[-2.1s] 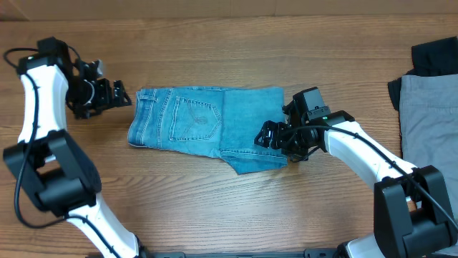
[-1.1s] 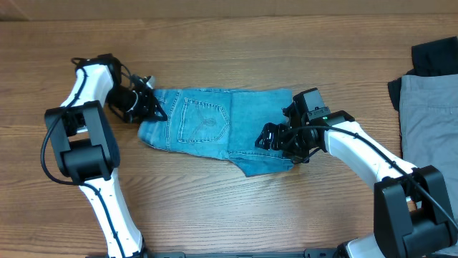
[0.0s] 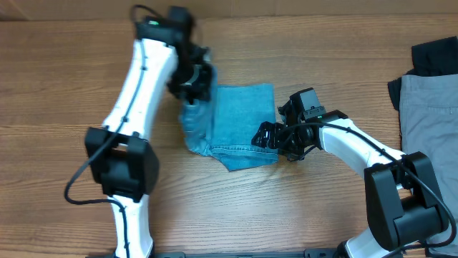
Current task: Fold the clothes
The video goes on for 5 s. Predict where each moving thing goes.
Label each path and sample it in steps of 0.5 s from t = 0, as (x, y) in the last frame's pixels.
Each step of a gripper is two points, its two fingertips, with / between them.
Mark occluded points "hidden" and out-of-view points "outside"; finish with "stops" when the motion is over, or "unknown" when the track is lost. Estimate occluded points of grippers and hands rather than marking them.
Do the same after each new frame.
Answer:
blue denim jeans: (229, 120) (245, 121) (250, 123) (249, 122) (245, 118) (251, 121) (253, 123) stops
robot's left gripper: (207, 99)/(208, 99) (249, 98)/(254, 99) (250, 99)/(276, 102) (218, 105)/(238, 105) (209, 102)/(235, 102) (209, 104)/(236, 105) (222, 103)/(249, 105) (222, 115)/(248, 117) (209, 125)/(236, 125) (207, 115)/(236, 116) (206, 115)/(236, 116)
robot's right gripper: (253, 143)/(278, 152) (251, 148)/(275, 157) (289, 118)/(312, 134) (301, 116)/(306, 120) (268, 130)/(268, 130) (272, 144)/(272, 144) (280, 101)/(284, 102) (273, 107)/(273, 107) (306, 99)/(306, 99) (277, 126)/(279, 127) (295, 158)/(295, 158)

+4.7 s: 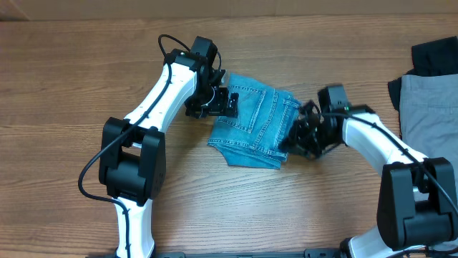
blue denim jeans: (255, 122) (255, 122) (255, 122) (257, 123) (243, 118) (170, 112) (95, 117) stops
robot's left gripper: (207, 115)/(236, 116) (208, 112)/(238, 113) (210, 102)/(238, 103) (224, 110)/(245, 110) (235, 109)/(236, 108) (125, 107)/(125, 106) (73, 147)/(76, 125) (75, 160)/(86, 128) (52, 150)/(52, 150) (68, 169)/(68, 168) (84, 169)/(84, 169)
robot's right gripper: (281, 148)/(282, 149) (298, 149)/(301, 151) (292, 135)/(318, 152) (292, 135)/(318, 151) (292, 136)/(318, 152) (292, 136)/(318, 152) (292, 132)/(318, 147) stops

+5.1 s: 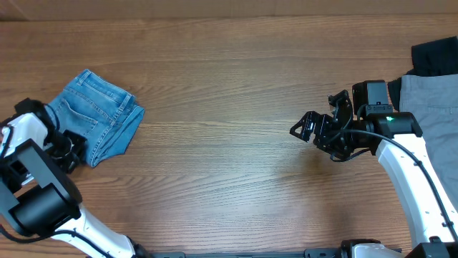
blue denim jeans: (93, 118) (104, 74) (100, 60) (98, 54) (98, 50) (96, 47) (96, 44) stops
robot's left gripper: (86, 163)/(86, 163) (115, 102)/(116, 100) (114, 94)/(114, 93) (109, 86)/(109, 86) (115, 83)/(115, 83) (109, 78)/(110, 78) (104, 74)/(107, 70) (96, 87)/(110, 74) (88, 49)/(88, 49) (109, 75)/(110, 75) (96, 45)/(96, 45)
robot's right gripper: (291, 132)/(318, 145) (292, 137)/(318, 150) (292, 140)/(319, 154) stops

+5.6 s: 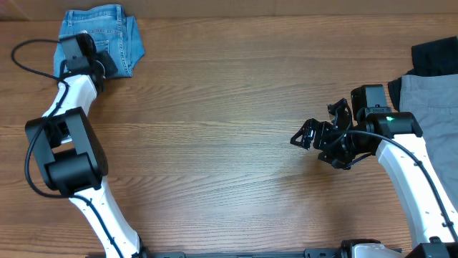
robot's left gripper: (103, 63)/(103, 63) (87, 35)/(87, 35) (87, 60)/(87, 60) (63, 64)/(63, 64) (70, 77)/(70, 77) (18, 47)/(59, 29) (86, 104)/(124, 88) (116, 173)/(153, 167) (122, 185)/(158, 177) (124, 190)/(159, 181) (124, 190)/(159, 181)
robot's right gripper: (292, 142)/(319, 156) (292, 142)/(319, 156) (294, 144)/(321, 159) (294, 144)/(321, 159) (294, 145)/(321, 160) (297, 128)/(326, 142) (335, 176)/(370, 178) (342, 186)/(377, 191) (342, 189)/(376, 195) (345, 166)/(381, 170) (330, 143)/(365, 139)

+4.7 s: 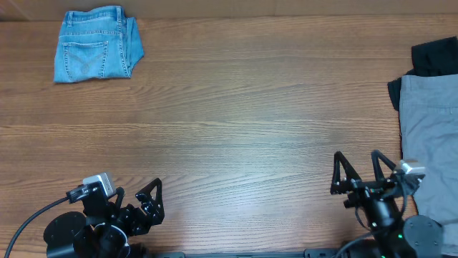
robot's left gripper: (124, 190)/(159, 181) (124, 190)/(159, 181) (124, 190)/(159, 181) (124, 190)/(159, 181) (117, 183)/(153, 173) (131, 154)/(165, 155) (128, 150)/(166, 154) stops
robot's right gripper: (337, 153)/(372, 151) (333, 142)/(367, 139) (344, 142)/(378, 148) stops

